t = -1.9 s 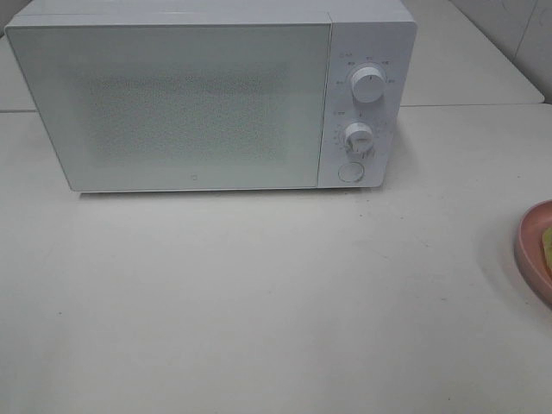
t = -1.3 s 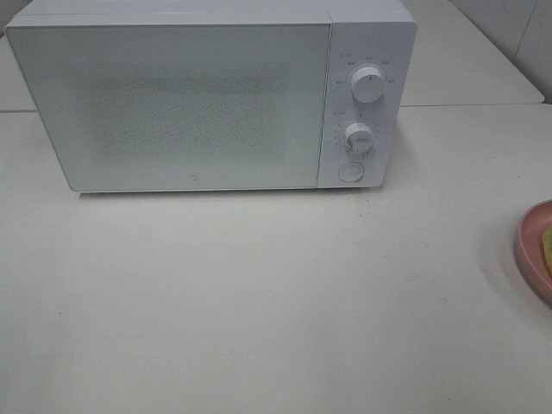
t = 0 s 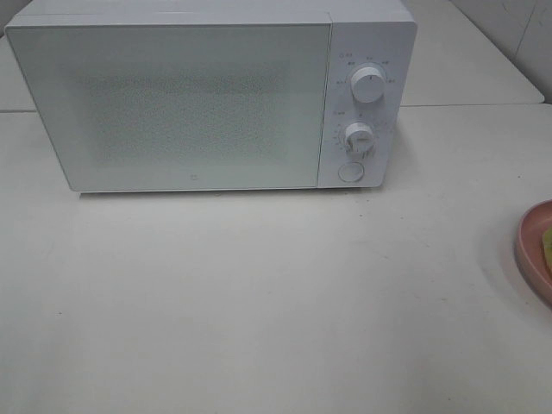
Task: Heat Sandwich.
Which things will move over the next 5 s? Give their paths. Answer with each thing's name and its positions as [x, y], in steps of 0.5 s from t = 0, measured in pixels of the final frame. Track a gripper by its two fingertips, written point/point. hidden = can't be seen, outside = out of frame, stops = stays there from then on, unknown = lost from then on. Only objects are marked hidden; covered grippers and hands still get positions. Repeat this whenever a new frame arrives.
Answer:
black robot gripper: outside outside [528, 112]/[531, 109] [477, 129]/[483, 126] [438, 154]/[445, 150] [397, 178]/[403, 175] [379, 184]/[385, 181] [387, 170]/[392, 168] [400, 171]/[403, 168] [399, 209]/[401, 205] [394, 210]/[396, 206]

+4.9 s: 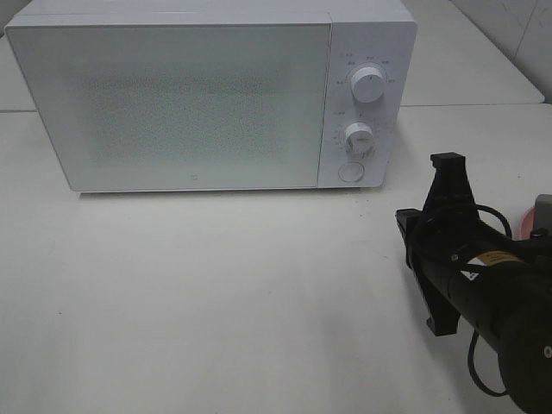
white microwave door: [183, 109] [183, 109] [183, 109] [183, 109] [183, 109] [183, 109] [166, 144] [118, 182] [92, 198] stops
black robot gripper: [398, 215]/[399, 210] [379, 192]/[380, 188] [368, 186]/[370, 181] [357, 179]/[359, 175] [350, 174]/[352, 170] [349, 173]/[351, 168] [349, 173]/[351, 168] [349, 173]/[351, 168] [350, 173]/[352, 169] [342, 186]/[344, 181] [351, 212]/[353, 207]

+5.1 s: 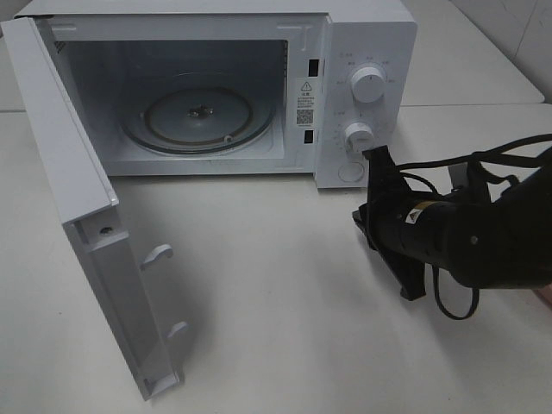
black robot gripper: [354, 217]/[356, 213] [327, 198]/[331, 187] [370, 252]/[377, 242] [414, 305]/[422, 298] [485, 268]/[495, 256] [496, 261]/[524, 246] [500, 264]/[533, 246] [506, 267]/[540, 246] [493, 275]/[536, 253] [504, 277]/[535, 259] [522, 278]/[535, 266]

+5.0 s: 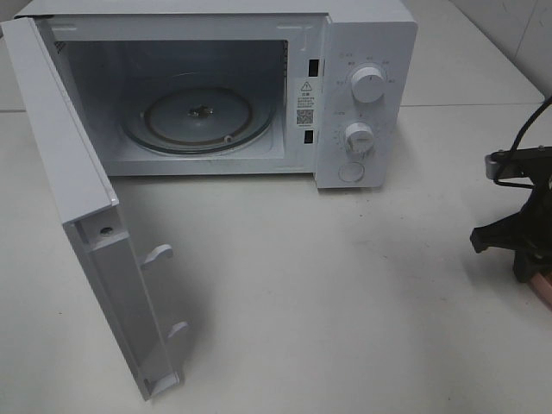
pink plate: [545, 254] [545, 254] [548, 254] [550, 255] [550, 255] [549, 256] [529, 257] [490, 246] [439, 231] [390, 223] [346, 215]
sandwich: hidden hidden hidden hidden hidden hidden [534, 251] [494, 237] [437, 219] [386, 210] [342, 203]
black robot gripper: [522, 278]/[535, 266] [523, 279]/[534, 268] [532, 281]/[541, 270] [533, 294]/[542, 282] [533, 294]/[542, 281] [514, 295]/[524, 282] [483, 298]/[491, 284] [456, 292]/[461, 278] [429, 283]/[432, 269] [401, 276]/[403, 261] [376, 258]/[378, 244]

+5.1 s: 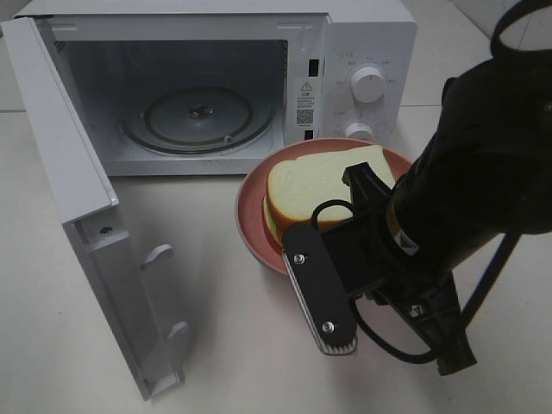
pink plate: [336, 213] [309, 229] [290, 212] [272, 196] [253, 180] [232, 163] [214, 149] [200, 141] [204, 124] [204, 116] [201, 116]
sandwich: [333, 201] [302, 217] [285, 201] [268, 184] [250, 168] [230, 153] [212, 141] [198, 133] [202, 117] [203, 109] [200, 108]
black robot gripper: [371, 254]/[373, 240] [366, 252]/[367, 237] [347, 233]/[348, 219] [327, 215]/[329, 201] [307, 197]/[309, 183] [282, 180]/[284, 167] [259, 167]/[261, 154] [239, 160]/[241, 148] [234, 147]/[235, 135] [226, 140]/[227, 129] [220, 141]/[221, 126]

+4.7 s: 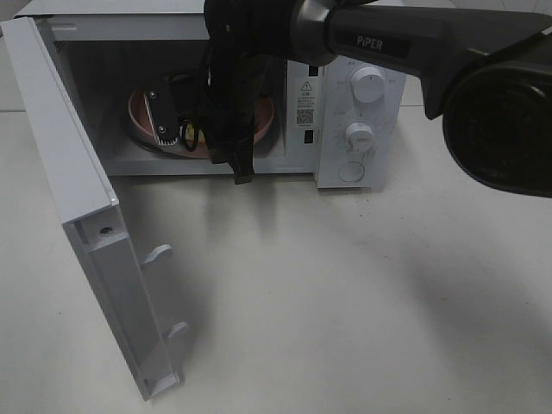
black robot gripper: [222, 140]/[223, 129] [219, 142]/[220, 125] [216, 144]/[217, 121] [214, 146]/[216, 119] [214, 147]/[216, 118] [214, 149]/[216, 118] [223, 152]/[225, 118] [245, 163]/[247, 126] [279, 182]/[282, 142] [345, 217]/[355, 168] [428, 259]/[451, 199]

